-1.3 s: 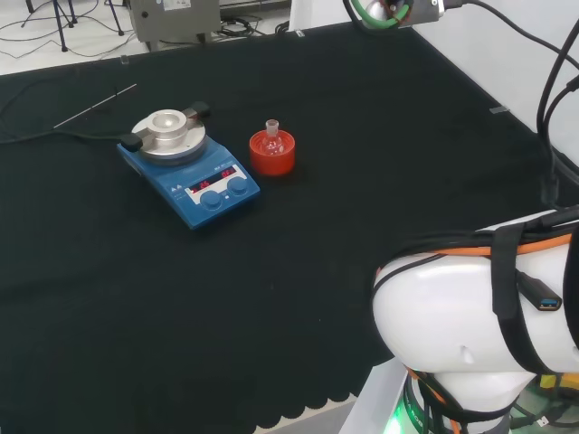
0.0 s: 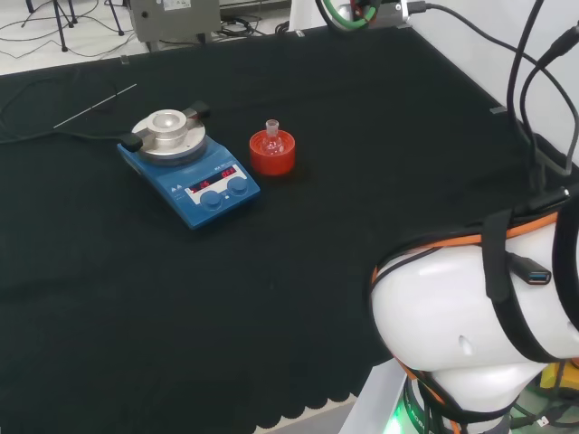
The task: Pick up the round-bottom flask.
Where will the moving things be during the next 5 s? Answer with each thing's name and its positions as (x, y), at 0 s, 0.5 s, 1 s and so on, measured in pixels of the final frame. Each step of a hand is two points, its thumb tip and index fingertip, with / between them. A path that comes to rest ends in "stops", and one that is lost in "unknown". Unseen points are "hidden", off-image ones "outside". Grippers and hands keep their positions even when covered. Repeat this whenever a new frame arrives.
white robot hand: outside outside (299, 31)/(309, 2) (295, 38)/(306, 9) (292, 46)/(304, 15) (286, 72)/(297, 42) (279, 102)/(289, 73) (274, 117)/(283, 93) (271, 124)/(280, 101) (275, 128)/(285, 105) (278, 133)/(288, 109)

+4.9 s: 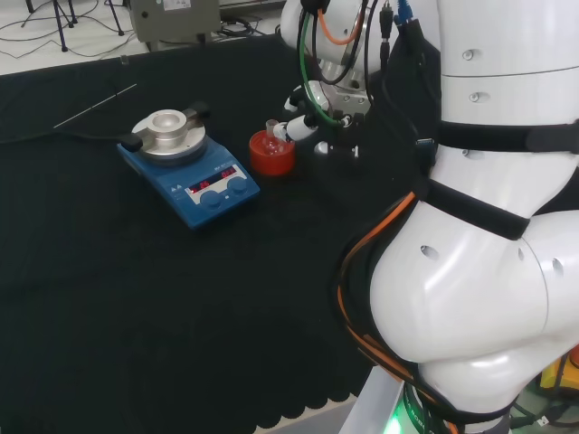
small glass round-bottom flask: (272, 140) (272, 140) (272, 140) (272, 140) (272, 140) (272, 140) (272, 140) (272, 140) (272, 140) (271, 140) (270, 121)
white robot hand: (278, 132)/(289, 108) (277, 137)/(287, 113) (261, 142)/(269, 118) (263, 139)/(271, 116) (265, 137)/(273, 114) (267, 137)/(275, 115) (267, 137)/(274, 116) (265, 137)/(272, 120) (263, 137)/(271, 124) (262, 140)/(268, 125) (261, 121)/(267, 106)

